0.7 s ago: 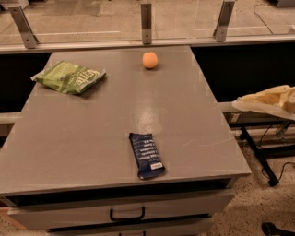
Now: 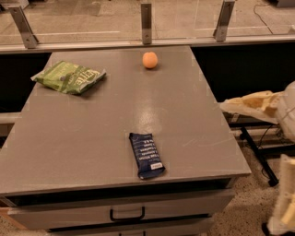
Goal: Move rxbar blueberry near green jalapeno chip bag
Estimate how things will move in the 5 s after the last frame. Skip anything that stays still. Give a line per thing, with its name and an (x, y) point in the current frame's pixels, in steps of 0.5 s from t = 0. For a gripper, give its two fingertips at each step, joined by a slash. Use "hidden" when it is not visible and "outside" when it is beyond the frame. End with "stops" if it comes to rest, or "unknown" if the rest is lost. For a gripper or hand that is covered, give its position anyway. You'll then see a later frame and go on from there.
dark blue rxbar blueberry bar: (147, 156) (147, 156) (147, 156) (147, 156) (147, 156) (147, 156) (147, 156) (147, 155) (147, 151) (147, 145) (153, 131)
white robot gripper with yellow fingers: (220, 106)/(274, 230) (205, 104)/(240, 218) (189, 101)/(207, 206) (179, 99)/(179, 195) (179, 99)/(158, 184) (179, 102)/(143, 175) (175, 108)/(133, 173) (167, 118)/(128, 171) (154, 131)/(130, 161) (149, 132)/(133, 152) (147, 125)/(143, 131)

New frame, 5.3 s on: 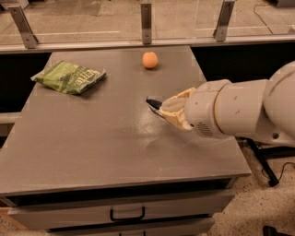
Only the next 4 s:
dark blue rxbar blueberry bar: (165, 110) (157, 108) (137, 103) (119, 99) (107, 100) (103, 98) (96, 94) stops
white robot gripper with yellow fingers: (161, 106)/(159, 111) (154, 104)/(152, 109) (134, 98)/(131, 104) (116, 94)/(113, 100) (104, 94)/(101, 100) (99, 93)/(97, 98) (93, 88)/(90, 94) (94, 80)/(87, 94) (95, 73)/(84, 94)

